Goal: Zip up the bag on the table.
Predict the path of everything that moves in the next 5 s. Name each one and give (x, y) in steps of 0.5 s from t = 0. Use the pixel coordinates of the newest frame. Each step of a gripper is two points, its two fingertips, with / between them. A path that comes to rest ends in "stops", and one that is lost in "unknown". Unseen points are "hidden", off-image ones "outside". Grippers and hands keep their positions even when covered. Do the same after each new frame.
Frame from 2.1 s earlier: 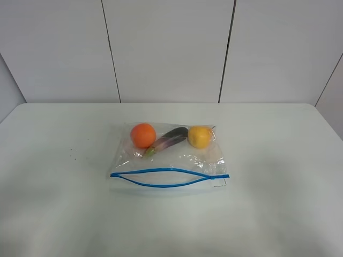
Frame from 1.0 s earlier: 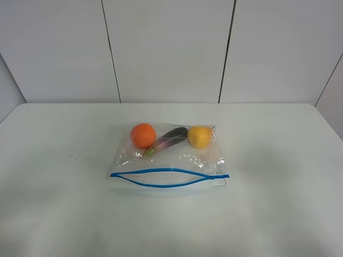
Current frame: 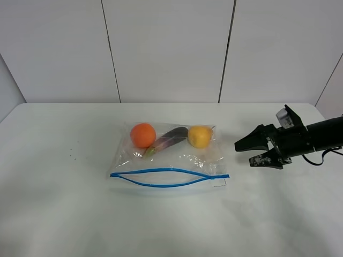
clear zip bag with blue zipper: (169, 155) (169, 155) (169, 155) (169, 155) (168, 154) (167, 151) (167, 152) (165, 148) (166, 141) (170, 137) (169, 138)
orange: (143, 135) (143, 135) (143, 135) (143, 135) (143, 134) (143, 133) (143, 133) (143, 132) (148, 131) (154, 131) (154, 132)
yellow pear: (200, 137) (200, 137) (200, 137) (200, 137) (199, 137) (199, 137) (199, 137) (199, 138) (203, 144) (208, 149) (208, 149)
right gripper: (235, 147)/(250, 162) (223, 161)/(236, 174) (213, 161)/(226, 173) (200, 156)/(211, 167) (200, 159)/(209, 167) (204, 162)/(207, 167) (206, 163)/(207, 166) (204, 158)/(206, 161) (204, 146)/(206, 149) (205, 138)/(208, 142) (206, 140)/(208, 144)

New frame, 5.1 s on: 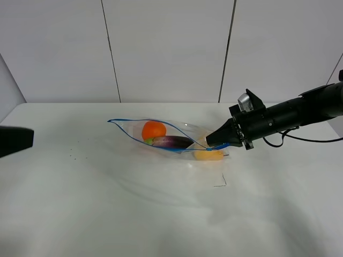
left gripper: (33, 131)/(32, 145) (63, 85)/(92, 125) (124, 94)/(143, 115) (185, 102)/(194, 105) (198, 105)/(204, 105) (199, 106)/(204, 106) (199, 107)/(204, 107) (199, 108)/(204, 108) stops

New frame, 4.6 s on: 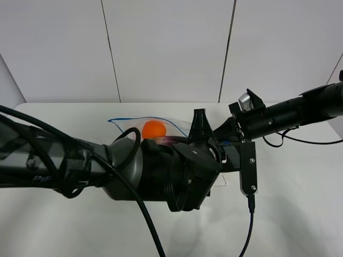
clear zip bag with blue zipper: (169, 138) (169, 138) (169, 138) (170, 138) (171, 137) (174, 137) (175, 137) stops
orange: (154, 132) (154, 132) (154, 132) (154, 132) (154, 131) hidden hidden hidden (161, 126) stops
purple eggplant: (170, 142) (170, 142) (170, 142) (170, 142) hidden hidden hidden hidden (176, 137) stops
left gripper: (197, 109)/(203, 109) (197, 109)/(203, 109) (198, 110)/(204, 110) (196, 108)/(202, 108) (182, 103)/(188, 103) (159, 99)/(164, 99) (147, 107)/(151, 107) (134, 116)/(137, 116) (125, 119)/(127, 119) (121, 121)/(123, 121) (118, 125)/(123, 125)
right gripper: (206, 140)/(208, 144) (206, 140)/(208, 144) (206, 140)/(208, 144) (206, 140)/(208, 145) (208, 141)/(210, 146) (212, 143)/(214, 147) (213, 143)/(214, 147) (213, 143)/(215, 147) (213, 142)/(215, 146) (214, 143)/(216, 147) (215, 146)/(217, 150)

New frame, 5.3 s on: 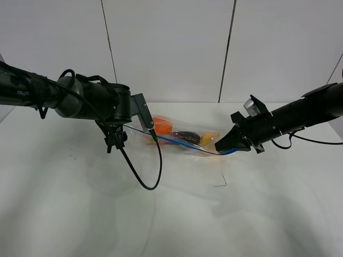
clear zip bag with blue zipper: (177, 137) (176, 137) (175, 136) (175, 136) (175, 136) (175, 136) (175, 136) (175, 136) (175, 136) (175, 139) (175, 144)
left gripper: (115, 125)/(124, 126) (102, 123)/(119, 122) (61, 99)/(70, 91) (16, 102)/(21, 95) outside outside outside outside outside outside outside
right gripper: (215, 146)/(217, 150) (215, 146)/(217, 150) (215, 145)/(216, 150) (214, 144)/(216, 148) (214, 144)/(216, 148) (214, 144)/(216, 148) (214, 144)/(216, 148) (214, 144)/(216, 148) (213, 144)/(216, 149) (209, 139)/(222, 151) (226, 133)/(249, 142)

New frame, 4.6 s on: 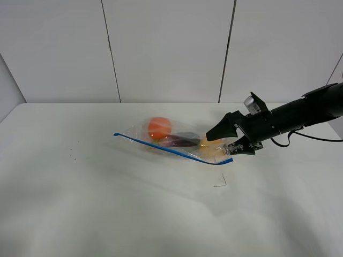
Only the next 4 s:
clear zip bag with blue zipper: (175, 140) (175, 146) (176, 151) (176, 157) stops
right gripper: (207, 138)/(225, 152) (233, 132)/(258, 138) (260, 126)/(292, 125) (287, 120)/(326, 112) (309, 134)/(329, 134) (327, 171)/(331, 179) outside outside outside

